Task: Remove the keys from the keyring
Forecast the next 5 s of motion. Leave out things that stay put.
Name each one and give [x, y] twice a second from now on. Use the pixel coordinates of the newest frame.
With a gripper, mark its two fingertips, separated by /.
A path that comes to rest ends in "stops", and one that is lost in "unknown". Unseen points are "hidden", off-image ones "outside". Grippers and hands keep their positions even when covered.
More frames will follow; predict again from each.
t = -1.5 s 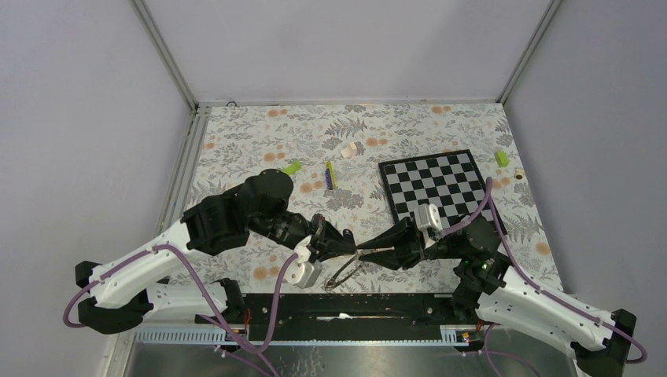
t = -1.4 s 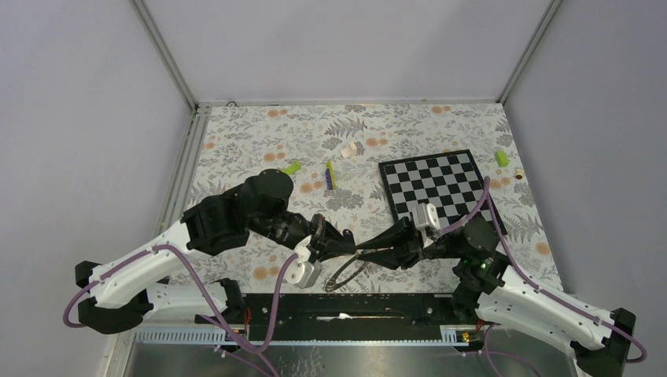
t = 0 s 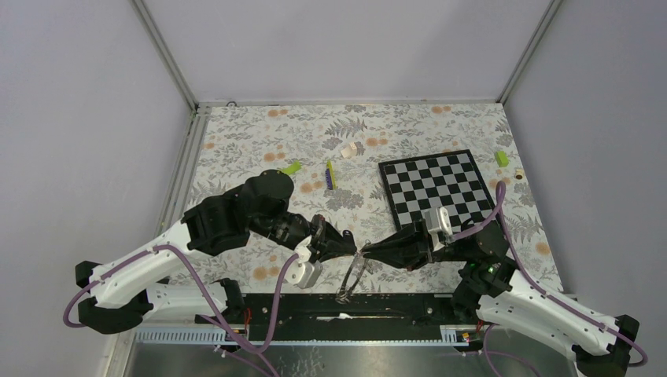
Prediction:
robot's right gripper: [362, 254]/[362, 249] [359, 255]/[358, 247] [360, 251]/[360, 251] [364, 251]/[364, 251] [364, 252]/[363, 246] [359, 253]/[358, 245] [359, 254]/[358, 245] [360, 255]/[359, 245] [361, 258]/[360, 249] [362, 266]/[360, 256] [365, 267]/[362, 250]

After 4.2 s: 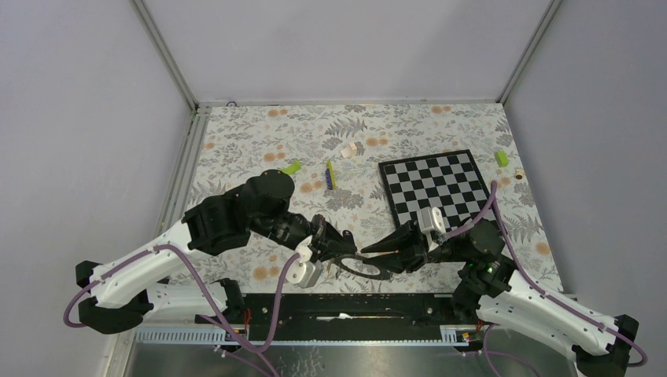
robot's right gripper: [362, 260]/[360, 250] [361, 270]/[358, 257] [364, 261]/[362, 244] [367, 235]/[371, 219] [365, 256]/[367, 236] [363, 267]/[362, 248] [365, 262]/[364, 243] [361, 262]/[360, 245] [359, 260]/[358, 244] [356, 258]/[355, 241] [355, 254]/[354, 249]

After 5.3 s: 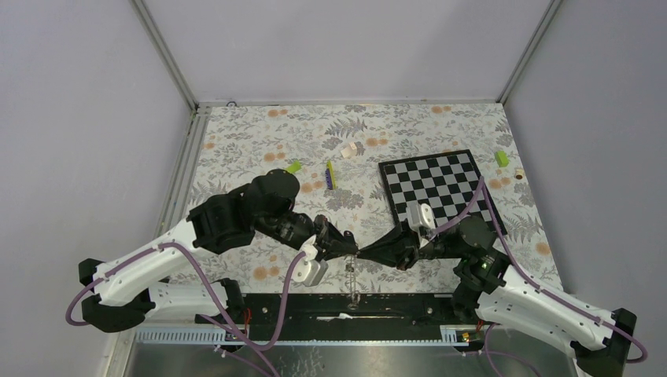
large metal keyring with keys: [353, 279] [363, 274] [368, 272] [370, 270] [371, 254] [375, 243] [371, 245] [369, 244] [372, 241] [369, 249] [370, 264]
black-headed key: [349, 240] [350, 237] [352, 236] [350, 238] [345, 241] [335, 235] [333, 241] stops
robot's left gripper: [358, 254]/[358, 254] [359, 253]/[359, 253] [360, 253]/[360, 253] [359, 256]/[359, 256] [361, 245]/[361, 245] [339, 219]/[339, 220] [324, 222]/[330, 224] [315, 215]/[335, 222] [316, 212]/[337, 227] [322, 213]/[339, 236] [333, 223]/[345, 244]
robot's right gripper: [356, 254]/[356, 252] [364, 253]/[364, 252] [366, 252]/[366, 251] [371, 250]/[371, 249] [372, 234]/[372, 234] [382, 217]/[382, 217] [379, 228]/[380, 227] [382, 227]/[382, 227] [385, 222]/[385, 222] [377, 227]/[377, 226] [374, 250]/[374, 250]

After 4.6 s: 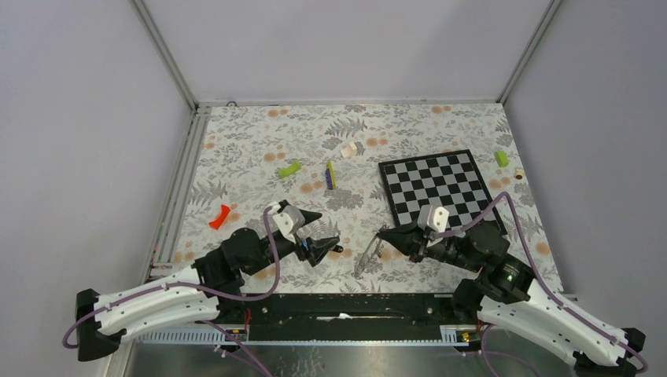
large metal keyring with keys: [368, 253] [370, 268] [373, 276] [375, 282] [376, 285] [374, 288] [377, 293] [375, 290] [373, 274] [355, 240] [352, 238]
robot's left gripper: [323, 215]/[339, 237] [335, 229]/[346, 249] [344, 238]/[352, 256] [351, 249]/[357, 272] [356, 251]/[361, 278] [356, 244]/[363, 268] [362, 248]/[368, 268] [368, 260]/[368, 260] [355, 239]/[355, 239] [351, 227]/[351, 227] [350, 224]/[350, 224]
robot's right gripper: [376, 232]/[376, 232] [374, 256]/[374, 256] [375, 263]/[375, 263] [376, 272]/[376, 271] [376, 271]/[376, 270] [375, 274]/[375, 273] [375, 274]/[375, 273] [375, 274]/[375, 273] [378, 276]/[377, 271] [376, 270]/[375, 258] [377, 257]/[378, 244]

